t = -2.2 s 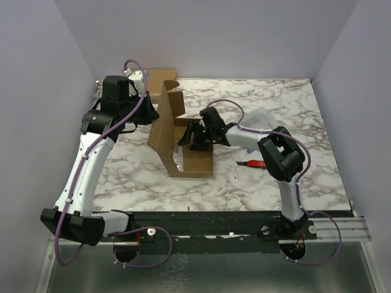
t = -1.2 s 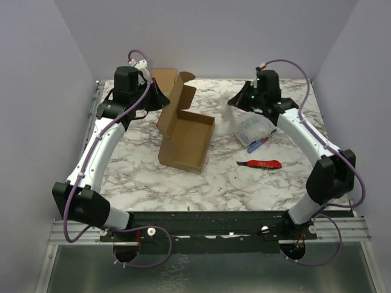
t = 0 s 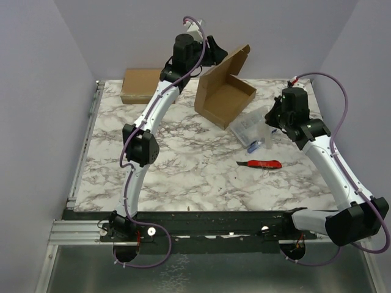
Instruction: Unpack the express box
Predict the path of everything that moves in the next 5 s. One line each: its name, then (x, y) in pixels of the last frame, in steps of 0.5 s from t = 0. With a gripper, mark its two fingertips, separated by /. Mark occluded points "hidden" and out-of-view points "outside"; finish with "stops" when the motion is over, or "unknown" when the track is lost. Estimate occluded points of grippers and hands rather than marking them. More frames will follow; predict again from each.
open cardboard box with lid: (224, 95) (224, 95) (224, 95) (224, 95) (224, 95) (225, 95) (230, 98) (236, 103) stops
flat taped cardboard box: (149, 86) (149, 86) (149, 86) (149, 86) (149, 86) (149, 86) (156, 95) (164, 106) (156, 120) (156, 120) (162, 128)
small clear plastic bag: (265, 133) (233, 169) (216, 176) stops
clear plastic parts case: (254, 126) (254, 126) (254, 126) (254, 126) (254, 126) (254, 126) (257, 126) (262, 126) stops
blue-handled screwdriver: (260, 143) hidden (260, 143) hidden hidden (260, 143) hidden hidden (275, 150) stops
left gripper: (227, 54)/(211, 37) (178, 64)/(162, 42) (133, 86)/(113, 69) (124, 88)/(104, 76) (126, 84)/(107, 72) (127, 84)/(110, 70) (133, 103)/(127, 90) (142, 126)/(149, 113) (128, 148)/(137, 136) (137, 95)/(122, 76) (142, 110)/(127, 90)
right gripper: (265, 118)/(267, 123) (226, 154)/(230, 156) (208, 150)/(214, 152) (181, 115)/(190, 118) (165, 96)/(176, 101) (166, 94)/(177, 100) (172, 98)/(183, 104) (179, 102)/(191, 107) (182, 131)/(196, 130) (185, 152)/(195, 153) (189, 155)/(199, 156)

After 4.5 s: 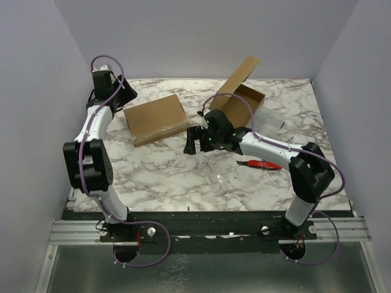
flat taped cardboard box: (156, 120) (162, 128) (168, 136) (173, 143) (180, 146) (181, 147) (179, 155) (178, 159) stops
left gripper: (137, 95)/(122, 75) (142, 110)/(127, 90) (147, 126)/(132, 105) (152, 142)/(137, 120) (162, 155)/(140, 137) (164, 144)/(145, 125) (167, 158)/(145, 140) (149, 152)/(126, 134) (148, 147)/(127, 129) (153, 145)/(134, 126) (176, 139)/(153, 123)
right gripper: (185, 152)/(195, 153) (189, 155)/(199, 156) (192, 159)/(204, 160) (194, 160)/(208, 161) (191, 155)/(203, 154) (191, 148)/(204, 149) (186, 160)/(198, 160) (230, 141)/(241, 148) (249, 145)/(258, 155) (257, 158)/(264, 168) (263, 155)/(269, 165)

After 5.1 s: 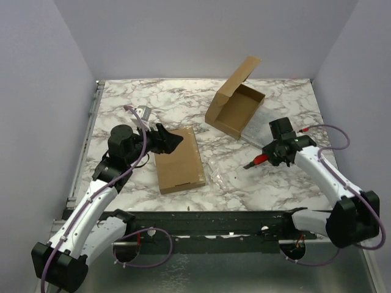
red utility knife: (263, 158) (237, 140) (225, 143) (214, 142) (200, 134) (191, 126) (197, 123) (202, 119) (196, 113) stops
left gripper: (183, 139)/(159, 123) (214, 152)/(190, 130) (216, 156)/(203, 141) (215, 156)/(209, 147) (205, 148)/(199, 141) (190, 144)/(181, 136) (181, 151)/(169, 140) (180, 161)/(165, 148) (201, 180)/(193, 168) (200, 183)/(192, 173) (199, 186)/(190, 175)
right gripper: (265, 153)/(271, 164) (233, 142)/(240, 148) (221, 147)/(226, 151) (211, 146)/(214, 150) (196, 133)/(201, 138) (187, 123)/(192, 127) (194, 122)/(198, 127) (198, 120)/(203, 125) (193, 111)/(198, 117) stops

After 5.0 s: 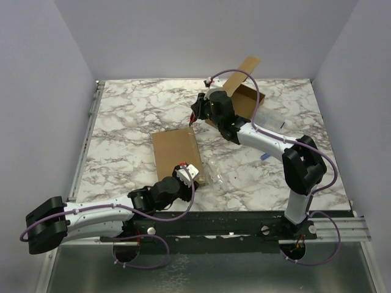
red utility knife: (196, 113) (196, 113) (197, 112) (196, 113) (196, 113) (195, 114) (196, 116) (193, 114) (192, 112) (193, 113) (199, 120)
left gripper: (199, 186)/(190, 175) (198, 185)/(190, 175) (198, 184)/(189, 174) (198, 185)/(188, 173) (199, 182)/(187, 171) (201, 179)/(185, 168) (201, 179)/(185, 167) (201, 178)/(183, 166) (200, 178)/(183, 165) (203, 176)/(184, 164) (205, 174)/(185, 163)
right gripper: (192, 110)/(197, 117) (193, 110)/(198, 116) (194, 110)/(199, 116) (193, 110)/(199, 117) (193, 111)/(198, 117) (192, 113)/(198, 119) (193, 118)/(198, 123) (191, 119)/(196, 122) (189, 118)/(195, 121) (190, 120)/(196, 122) (197, 126)/(203, 129)

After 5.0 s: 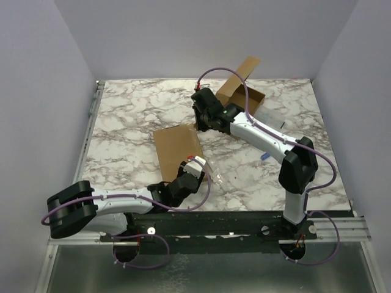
red utility knife: (199, 120) (203, 124) (212, 138) (223, 164) (226, 177) (227, 178) (227, 162) (227, 146) (221, 139) (213, 116) (203, 108)
left gripper: (205, 174)/(185, 163) (203, 173)/(181, 161) (209, 168)/(189, 155) (219, 169)/(209, 155) (220, 179)/(215, 167) (220, 182)/(217, 171) (220, 173)/(217, 163) (222, 161)/(216, 154) (220, 155)/(211, 143) (193, 157)/(182, 144) (195, 167)/(183, 153)
right gripper: (197, 126)/(203, 129) (201, 128)/(208, 131) (210, 140)/(218, 143) (223, 164)/(230, 167) (226, 176)/(232, 180) (227, 178)/(233, 182) (221, 163)/(230, 158) (213, 148)/(216, 137) (209, 137)/(215, 140) (207, 110)/(213, 117) (199, 104)/(205, 110)

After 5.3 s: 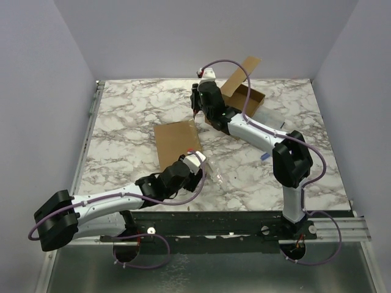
left gripper: (203, 174)/(189, 161) (199, 170)/(184, 161) (197, 174)/(188, 164) (197, 174)/(188, 164) (197, 174)/(188, 164) (197, 174)/(188, 164) (197, 174)/(188, 164) (197, 174)/(188, 164) (198, 176)/(189, 166) (199, 178)/(192, 168) (202, 181)/(195, 170)
right gripper: (192, 105)/(198, 109) (192, 108)/(198, 111) (191, 109)/(198, 112) (191, 109)/(198, 112) (190, 108)/(197, 112) (190, 109)/(197, 112) (189, 109)/(196, 113) (188, 111)/(196, 114) stops

